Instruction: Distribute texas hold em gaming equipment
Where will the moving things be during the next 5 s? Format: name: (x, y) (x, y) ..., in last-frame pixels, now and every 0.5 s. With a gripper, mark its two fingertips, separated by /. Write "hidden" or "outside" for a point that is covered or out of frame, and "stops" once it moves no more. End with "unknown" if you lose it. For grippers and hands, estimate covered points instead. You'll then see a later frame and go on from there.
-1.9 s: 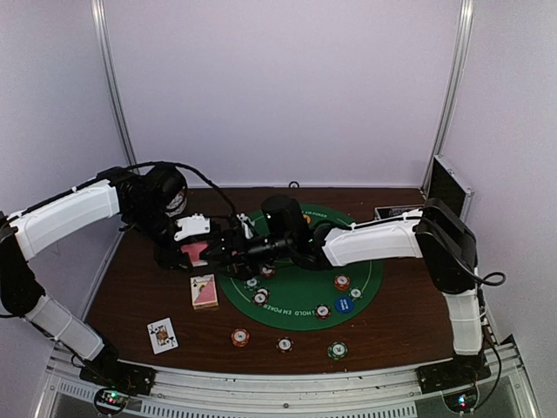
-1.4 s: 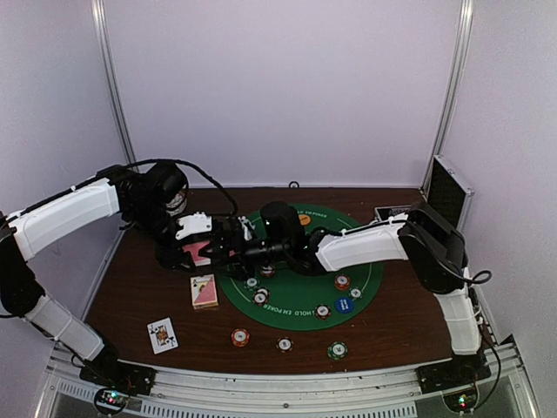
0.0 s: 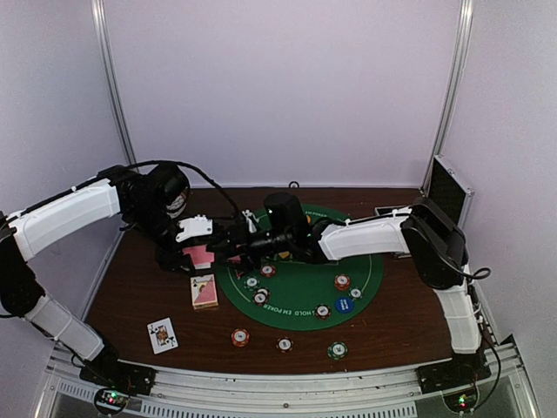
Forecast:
red-backed playing card: (199, 254) (201, 254) (202, 254) (204, 254) (210, 252) (222, 247) (277, 219) (319, 195) (312, 213) (307, 219) (307, 223)
robot's right gripper: (209, 249)/(218, 261) (204, 248)/(214, 262) (200, 254)/(208, 265) (210, 251)/(216, 262) (213, 253)/(214, 255) (225, 250)/(225, 250) (286, 218)/(286, 218) (325, 192)/(325, 192) (317, 210)/(318, 210) (315, 213)/(320, 218) (317, 207)/(335, 216)

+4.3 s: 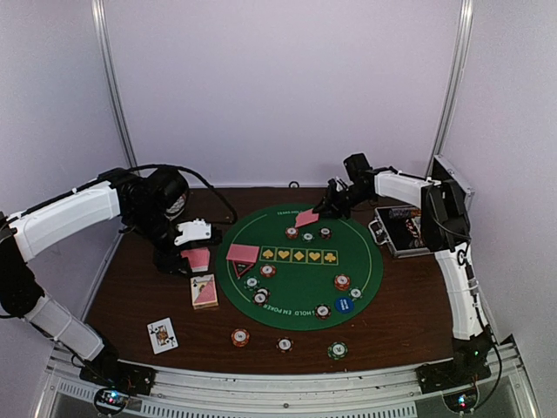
robot's right gripper: (314, 212)/(317, 215) (318, 213)/(329, 220) (294, 217)/(321, 224) (257, 266)/(281, 275) (218, 257)/(234, 271) (208, 254)/(221, 270) (201, 254)/(212, 269) (201, 257)/(210, 269) (208, 258)/(216, 268) (210, 257)/(219, 267) (203, 252)/(213, 263)

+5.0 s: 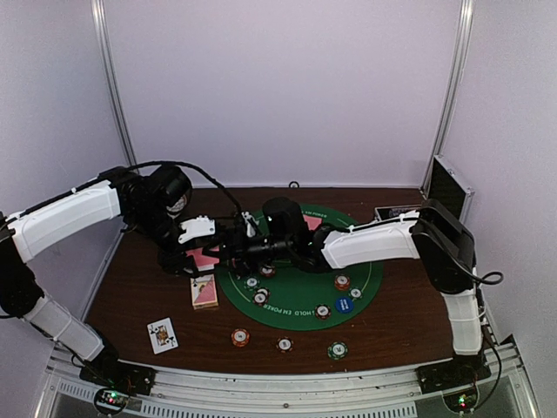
red-backed playing card: (204, 257) (207, 258) (211, 258) (220, 259) (263, 262) (302, 275) (312, 288) stops
robot's right gripper: (203, 253)/(213, 264) (210, 256)/(215, 262) (215, 256)/(218, 260) (225, 258)/(227, 260) (260, 253)/(260, 254) (312, 273)/(312, 273) (314, 284)/(320, 288) (314, 273)/(325, 277) (297, 246)/(322, 255) (242, 263)/(263, 276) (214, 255)/(229, 270)

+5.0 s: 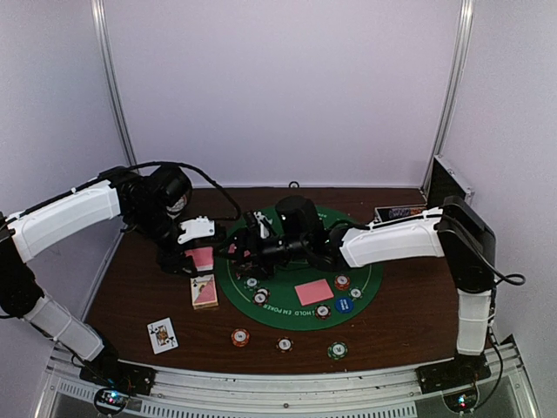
red-backed playing card: (200, 256) (200, 255) (200, 255) (203, 255) (206, 255) (208, 256) (208, 256) (211, 254) (221, 250) (245, 231) (243, 244)
robot's right gripper: (214, 255)/(229, 270) (201, 256)/(215, 272) (190, 254)/(201, 271) (198, 255)/(207, 269) (206, 254)/(215, 265) (211, 252)/(219, 262) (213, 251)/(217, 256) (221, 252)/(223, 254) (231, 249)/(231, 249) (257, 228)/(257, 228) (254, 239)/(254, 239)

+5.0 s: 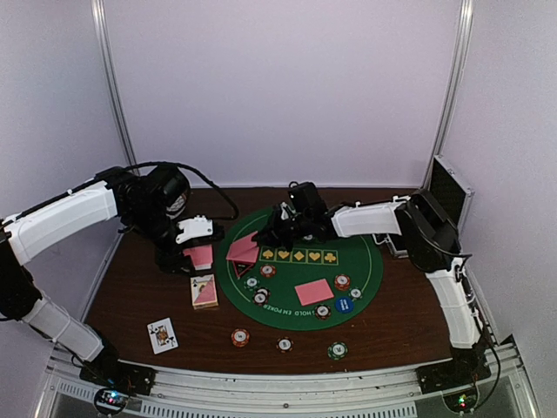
robot's right gripper: (254, 239)/(254, 239) (248, 236)/(251, 238) (247, 225)/(269, 238) (259, 223)/(277, 241) (232, 255)/(251, 272) (212, 252)/(229, 268) (200, 252)/(215, 270) (195, 257)/(207, 273) (202, 254)/(211, 270) (210, 253)/(218, 266) (214, 253)/(222, 264)

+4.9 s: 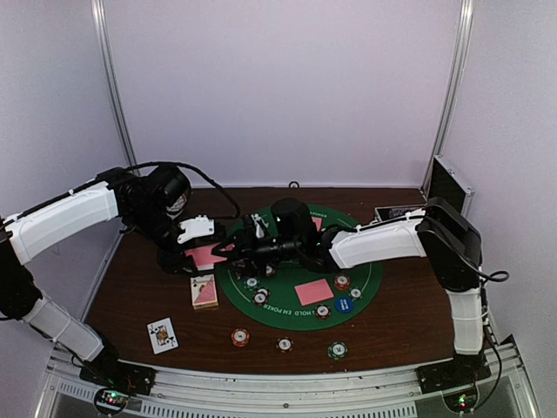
red-backed playing card: (208, 254) (210, 255) (211, 254) (227, 239) (251, 225) (285, 216) (310, 211) (316, 217) (317, 221) hidden hidden
robot's right gripper: (213, 252)/(222, 264) (217, 250)/(221, 255) (222, 248)/(222, 248) (235, 238)/(235, 238) (266, 215)/(266, 215) (315, 196)/(315, 196) (318, 203)/(318, 203) (326, 213)/(326, 213) (326, 211)/(336, 219) (302, 211)/(327, 224) (255, 250)/(279, 264)

